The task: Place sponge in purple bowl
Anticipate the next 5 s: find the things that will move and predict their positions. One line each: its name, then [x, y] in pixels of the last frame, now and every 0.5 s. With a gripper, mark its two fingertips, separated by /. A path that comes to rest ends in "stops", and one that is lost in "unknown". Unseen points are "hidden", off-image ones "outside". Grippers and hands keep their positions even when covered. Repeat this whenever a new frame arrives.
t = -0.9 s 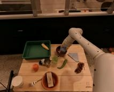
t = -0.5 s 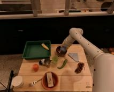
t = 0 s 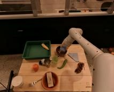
blue sponge: [63, 49] [63, 48] [61, 50] stops
robot's right gripper: [66, 51]/[60, 47] [68, 52]/[59, 46] stops

